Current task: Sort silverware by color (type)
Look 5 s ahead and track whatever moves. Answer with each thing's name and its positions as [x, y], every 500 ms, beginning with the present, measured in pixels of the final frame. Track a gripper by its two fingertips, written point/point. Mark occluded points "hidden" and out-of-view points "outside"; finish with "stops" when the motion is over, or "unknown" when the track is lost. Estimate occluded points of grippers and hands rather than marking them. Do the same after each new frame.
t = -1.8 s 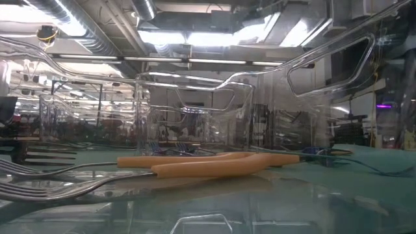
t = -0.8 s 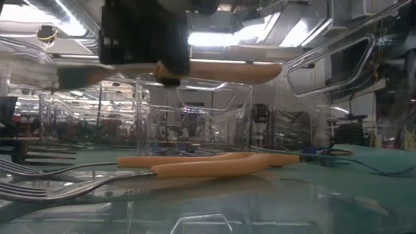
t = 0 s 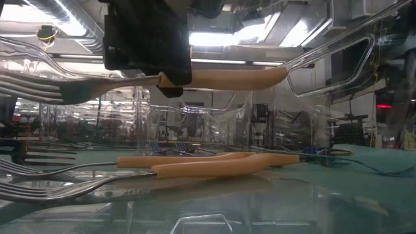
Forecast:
orange-handled fork: [140, 83] [144, 168] [144, 187] stops
orange-handled fork: [328, 153] [328, 153] [328, 153] [328, 153] [328, 153] [328, 153] [328, 153] [328, 153] [327, 153] [319, 136] [306, 108]
robot's left gripper: [177, 94]/[180, 88] [173, 97]/[181, 83] [171, 21]/outside outside outside [168, 54]/[169, 49] [173, 64]/[174, 59] [176, 63]/[177, 58] [176, 60]/[177, 54] [162, 37]/[163, 30] [123, 32]/[122, 25]
robot's right gripper: outside outside outside [293, 44]/[292, 45] [289, 82]/[292, 83] [297, 121]/[299, 122] [307, 148]/[309, 147] [308, 153]/[310, 151] [307, 152]/[307, 152] [294, 144]/[294, 144] [282, 102]/[282, 102]

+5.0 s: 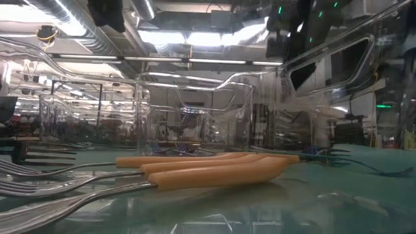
orange-handled fork: [144, 187] [144, 187] [144, 187] [147, 185] [151, 183] [153, 181] stops
orange-handled fork: [306, 108] [287, 9] [239, 7] [212, 53] [192, 110] [188, 155] [185, 190] stops
robot's left gripper: [123, 32]/[122, 25] [102, 31]/[100, 23] [74, 67]/[72, 61] [56, 99]/[54, 95] [59, 97]/[57, 93] [59, 97]/[56, 93] [51, 94]/[46, 89] [21, 131]/[11, 129] [11, 132]/outside [13, 147]/outside [11, 160]/outside
robot's right gripper: [282, 102]/[282, 102] outside outside outside [150, 72]/[150, 72] [152, 74]/[150, 80] [150, 75]/[148, 81] outside/[174, 6] outside outside outside

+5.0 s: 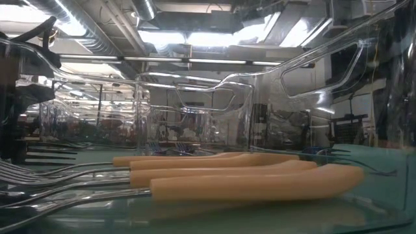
gray metal fork: [27, 155] [38, 145] [69, 87] [101, 26] hidden hidden hidden hidden hidden [188, 14] [194, 27]
clear plastic bin: [194, 117] [194, 117] [201, 117] [209, 118] stops
robot's left gripper: [10, 161]/outside [8, 160]/[7, 161] [71, 102]/[71, 102] [119, 28]/[119, 28] outside outside outside outside outside outside outside
robot's right gripper: outside outside outside outside outside outside outside outside outside outside [193, 18]/[193, 18]

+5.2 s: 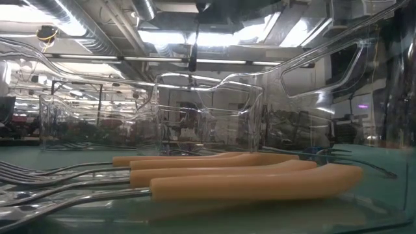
gray metal fork: [197, 31] [168, 19] [140, 47] [138, 70] [137, 93] [136, 104] [136, 109] [90, 144] stops
robot's left gripper: outside [144, 13]/[140, 3] outside outside outside outside outside outside outside outside [131, 15]/[124, 1]
robot's right gripper: [194, 21]/[194, 21] [168, 11]/[168, 11] [139, 56]/[139, 56] [133, 86]/[133, 86] [133, 97]/[133, 97] [136, 108]/[136, 108] [135, 108]/[135, 107] [134, 107]/[135, 107] [136, 107]/[136, 106] [156, 71]/[156, 71] [213, 19]/[213, 20]

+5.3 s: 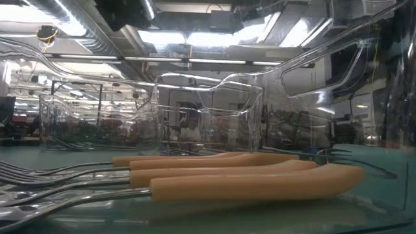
clear plastic bin: [209, 118] [209, 118] [209, 118] [209, 118] [209, 118] [209, 118] [206, 117] [193, 116] [172, 115] [160, 114] [157, 114]
robot's left gripper: [148, 27]/[143, 16] [149, 29]/[145, 19] [150, 29]/[145, 19] [150, 29]/[146, 18] [150, 28]/[146, 18] [152, 26]/[148, 15] [152, 26]/[148, 15] [152, 26]/[148, 15] [152, 25]/[148, 14] [164, 13]/[162, 0] outside
robot's right gripper: outside/[251, 1] [311, 12]/[309, 15] [310, 83]/[308, 85] [297, 126]/[295, 127] [293, 139]/[289, 138] [297, 164]/[292, 161] [296, 165]/[294, 164] [295, 164]/[294, 164] [291, 143]/[291, 143] [267, 100]/[267, 100] [246, 71]/[246, 71]

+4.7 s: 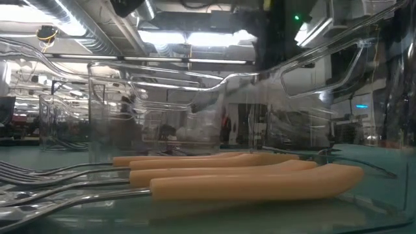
robot's left gripper: outside outside outside outside outside outside outside outside outside [152, 21]/[152, 20] [156, 75]/[157, 73]
robot's right gripper: [254, 84]/[254, 84] [236, 60]/[236, 60] [197, 29]/[197, 29] [183, 4]/[183, 4] outside outside outside outside outside [186, 10]/[182, 4] [217, 52]/[211, 47]

